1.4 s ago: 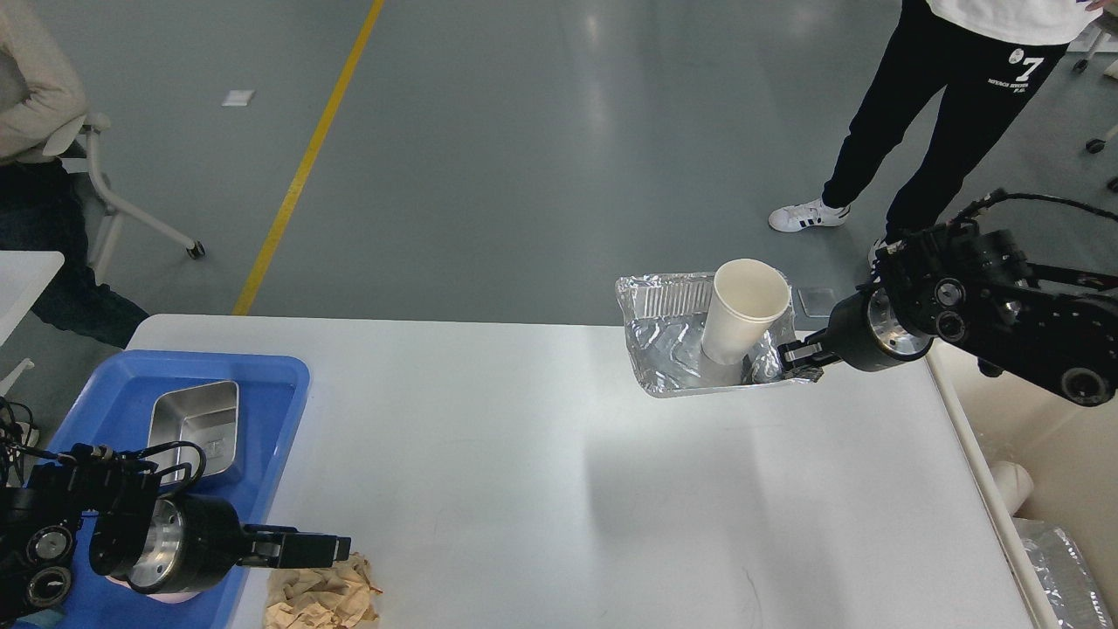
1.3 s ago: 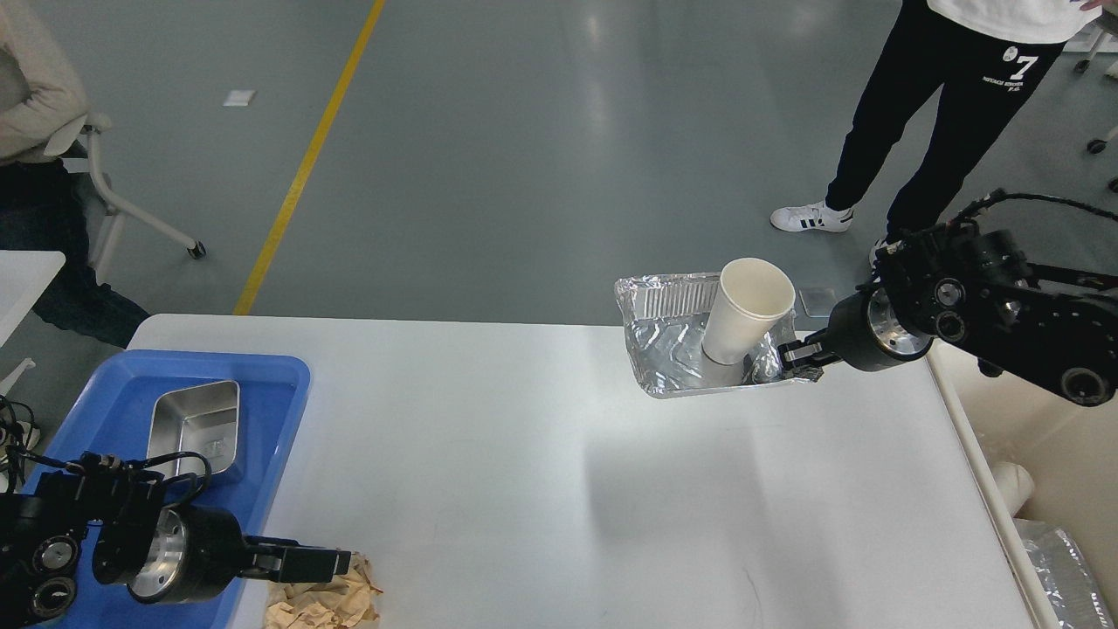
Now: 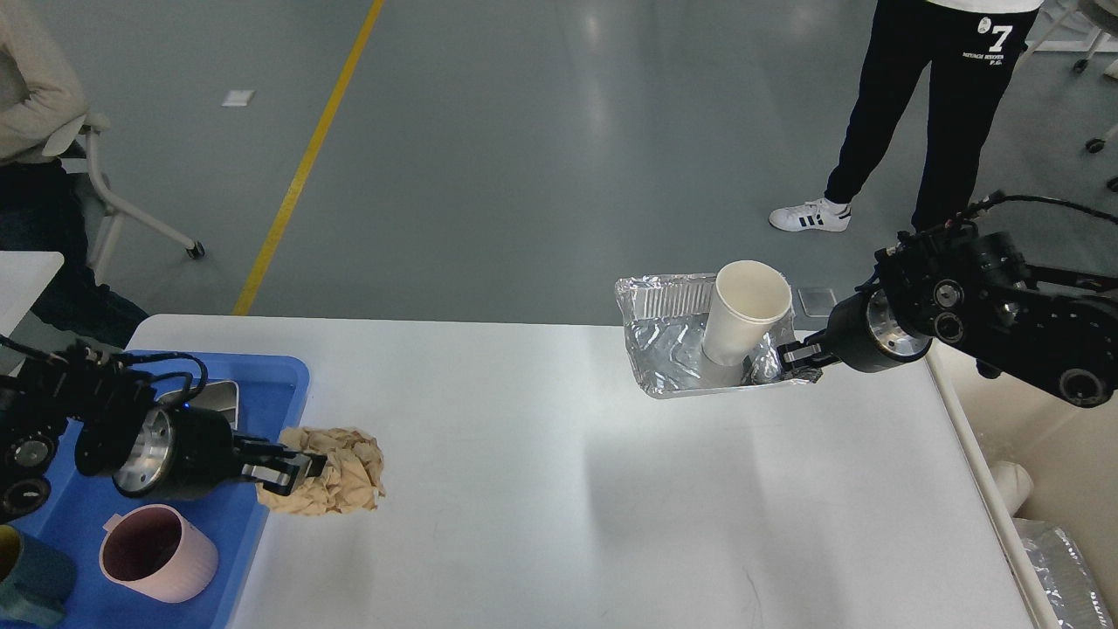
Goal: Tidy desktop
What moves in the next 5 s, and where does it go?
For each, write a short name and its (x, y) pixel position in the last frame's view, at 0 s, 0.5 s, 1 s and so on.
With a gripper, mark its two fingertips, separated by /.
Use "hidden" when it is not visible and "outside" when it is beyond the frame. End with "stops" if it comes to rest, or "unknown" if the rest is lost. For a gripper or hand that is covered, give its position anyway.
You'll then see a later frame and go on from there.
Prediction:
crumpled brown paper: (325, 470) (321, 314) (549, 251) (637, 275) (684, 306) (706, 325) (780, 309) (992, 302) (1078, 380) (1042, 523) (1039, 556)
aluminium foil tray: (711, 334) (711, 334) (711, 334) (711, 334) (714, 328) (726, 323) (796, 312) (996, 312) (1076, 384) (1027, 523) (1041, 549)
white paper cup: (744, 313) (744, 313) (746, 313) (750, 313) (757, 307) (775, 304) (859, 303) (1073, 318) hidden (1075, 586) (1080, 606)
robot's left gripper: (324, 471)/(324, 471) (320, 290)/(320, 290) (529, 231)/(528, 230) (650, 261)/(646, 259) (714, 293)/(648, 266) (660, 142)/(597, 164) (400, 101)/(413, 176) (327, 176)/(380, 236) (282, 233)/(348, 274) (283, 247)/(348, 287) (275, 265)/(340, 306)
robot's right gripper: (778, 362)/(778, 362) (778, 361)/(778, 361) (775, 361)/(775, 361) (778, 361)/(778, 361) (774, 354)/(774, 354) (788, 352)/(788, 352) (857, 349)/(857, 349) (1046, 390)/(1046, 390) (1115, 428)/outside (1059, 369)/(1088, 435) (908, 229)/(889, 294)

